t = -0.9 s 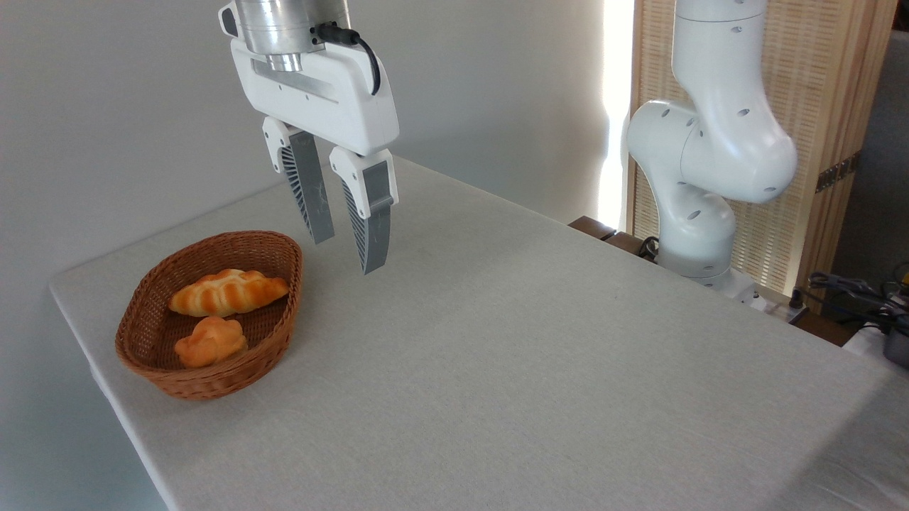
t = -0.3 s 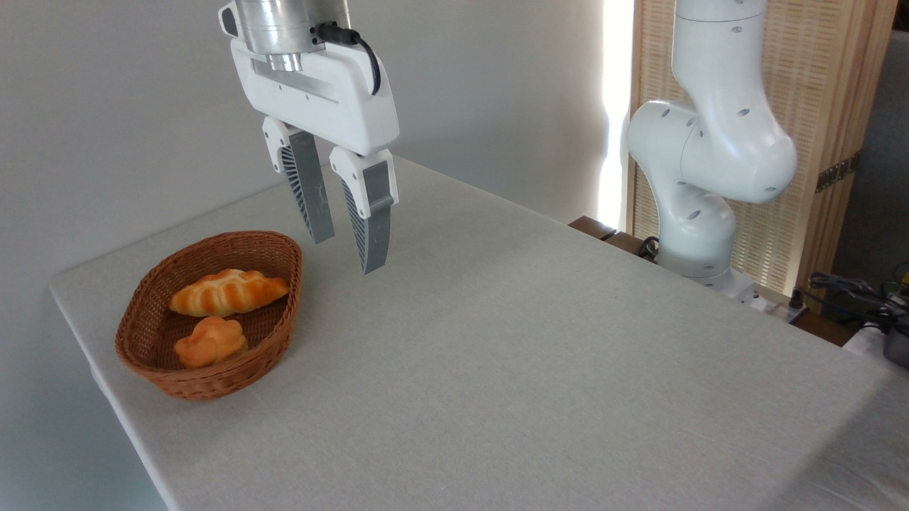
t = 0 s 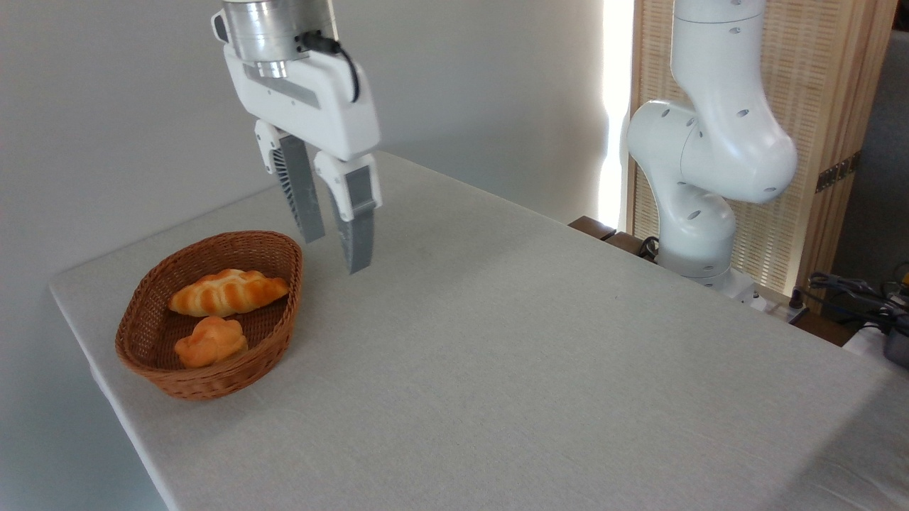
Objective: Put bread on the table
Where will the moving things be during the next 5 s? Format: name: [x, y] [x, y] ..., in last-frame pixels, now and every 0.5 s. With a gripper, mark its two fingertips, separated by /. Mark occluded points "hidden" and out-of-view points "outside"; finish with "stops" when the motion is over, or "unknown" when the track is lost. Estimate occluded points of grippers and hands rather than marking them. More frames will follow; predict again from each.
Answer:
round orange bread roll: [210, 343] [210, 343] [210, 343] [210, 345] [201, 332] [189, 315] [276, 287] [370, 322] [407, 349] stops
robot gripper: [315, 240]/[359, 270] [232, 274]/[250, 306] [209, 319]/[214, 355] [210, 338]/[211, 366] [201, 325]/[203, 349] [190, 306]/[192, 328] [272, 278]/[276, 299] [372, 311]/[367, 338] [402, 322]/[388, 365] [366, 287]/[365, 331] [325, 244]/[370, 280]

